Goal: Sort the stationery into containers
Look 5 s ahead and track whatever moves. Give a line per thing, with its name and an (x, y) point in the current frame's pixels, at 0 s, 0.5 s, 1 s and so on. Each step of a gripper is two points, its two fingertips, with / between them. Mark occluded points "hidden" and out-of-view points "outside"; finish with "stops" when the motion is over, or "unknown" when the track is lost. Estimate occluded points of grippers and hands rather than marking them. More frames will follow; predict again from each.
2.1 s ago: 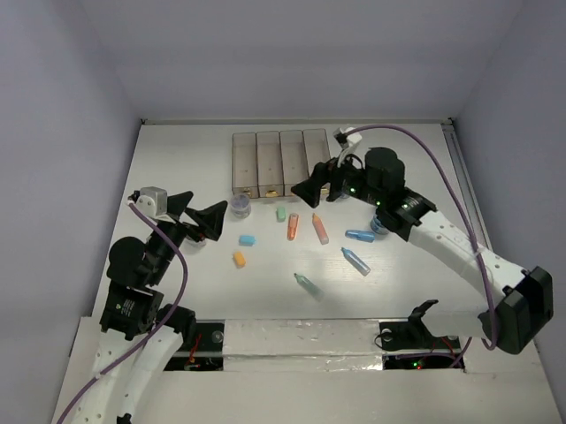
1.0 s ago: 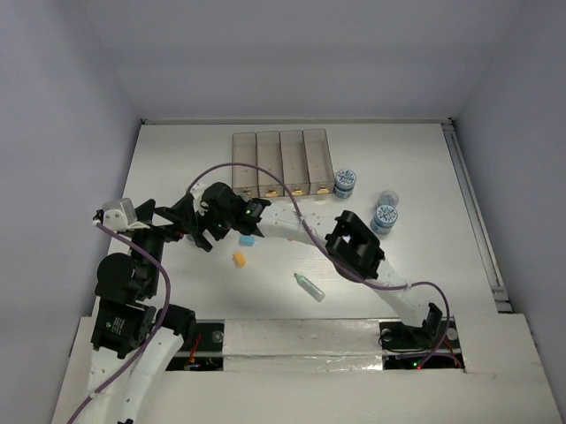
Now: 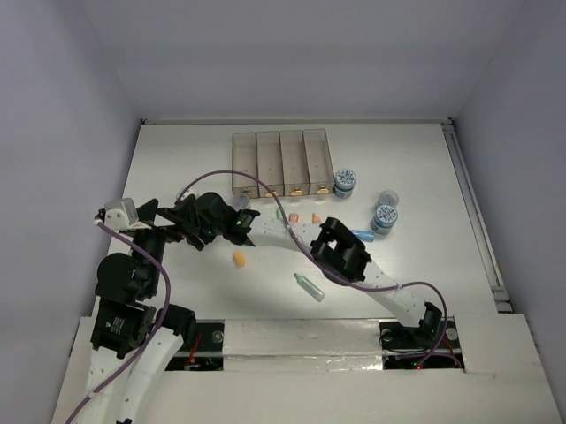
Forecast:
left gripper: (157, 199)/(195, 195) (159, 198)/(197, 195) (162, 198)/(199, 195) (165, 197)/(202, 193) stops
right gripper: (188, 242)/(200, 251) (226, 200)/(239, 206) (294, 134)/(308, 135) (307, 142)/(321, 142) (306, 144)/(320, 144) (306, 146)/(321, 146) (306, 146)/(322, 146) (335, 176)/(353, 176) (336, 191)/(353, 190) (338, 186)/(353, 185) (340, 181)/(355, 180)

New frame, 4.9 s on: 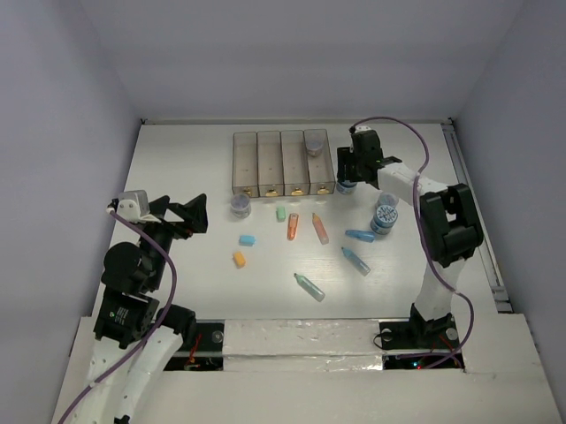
blue jar with patterned lid: (347, 180) (351, 167) (298, 134) (291, 135) (293, 145) stops
right gripper: (340, 183)/(354, 182) (344, 171)/(358, 171) (295, 141)/(309, 140) (285, 143)/(299, 142) (287, 152)/(301, 150) (284, 152)/(300, 152) (295, 161)/(313, 161) (333, 189)/(350, 192) (369, 197)/(384, 202) stops

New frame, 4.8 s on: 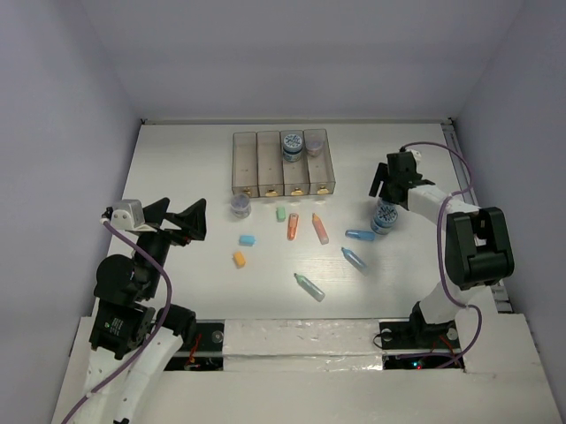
clear jar of blue clips: (387, 201) (387, 196) (344, 158) (320, 151) (317, 154) (317, 155) (317, 160) stops
right gripper: (371, 196)/(386, 202) (374, 193)/(388, 200) (335, 162)/(350, 164) (315, 155)/(327, 155) (312, 156)/(325, 155) (310, 156)/(324, 155) (291, 167)/(306, 165) (254, 206)/(271, 201) (240, 228)/(256, 223) (235, 224)/(251, 221) (234, 226)/(248, 223)

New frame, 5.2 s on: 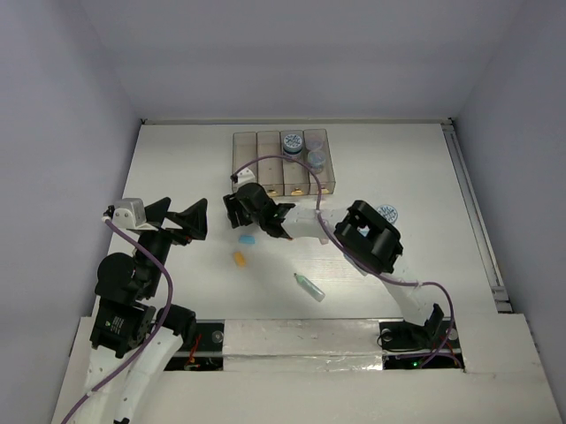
clear jar of purple clips: (239, 211) (261, 173) (317, 164) (318, 170) (319, 175) stops
right gripper: (233, 228)/(247, 224) (256, 188)/(271, 187) (311, 176)/(325, 177) (312, 180)/(325, 180) (312, 184)/(326, 184) (317, 179)/(334, 180) (348, 211)/(365, 215) (355, 226)/(372, 231) (328, 237)/(345, 237) (297, 239)/(312, 235) (292, 234)/(303, 231)

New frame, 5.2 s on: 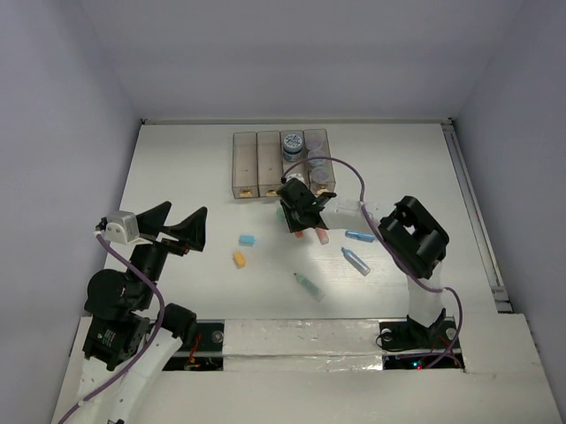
orange correction tape: (296, 224) (273, 202) (249, 176) (254, 166) (255, 166) (267, 172) stops
right gripper: (291, 232)/(300, 230) (269, 212)/(278, 209) (246, 186)/(255, 185) (251, 175)/(259, 174) (251, 174)/(260, 174) (269, 178)/(280, 178) (311, 198)/(322, 198) (341, 227)/(354, 227) (342, 235)/(356, 230) (345, 237)/(360, 230) (352, 237)/(366, 230)

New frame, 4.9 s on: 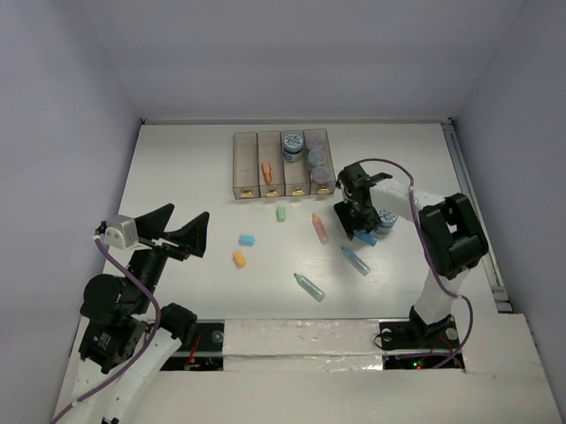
blue correction tape: (364, 237) (363, 236) (340, 199) (282, 164) (271, 167) stops
blue jar with patterned lid: (385, 220) (385, 220) (384, 219) (384, 219) (384, 219) (384, 219) (384, 219) (383, 219) (370, 210) (313, 157) (294, 163)
right gripper: (350, 239)/(366, 231) (356, 232)/(365, 227) (333, 197)/(343, 194) (278, 162)/(287, 164) (265, 157)/(281, 158) (308, 176)/(324, 178) (368, 197)/(384, 203) (366, 211)/(381, 217) (360, 206)/(374, 211) (309, 161)/(323, 162) (290, 164)/(303, 163)

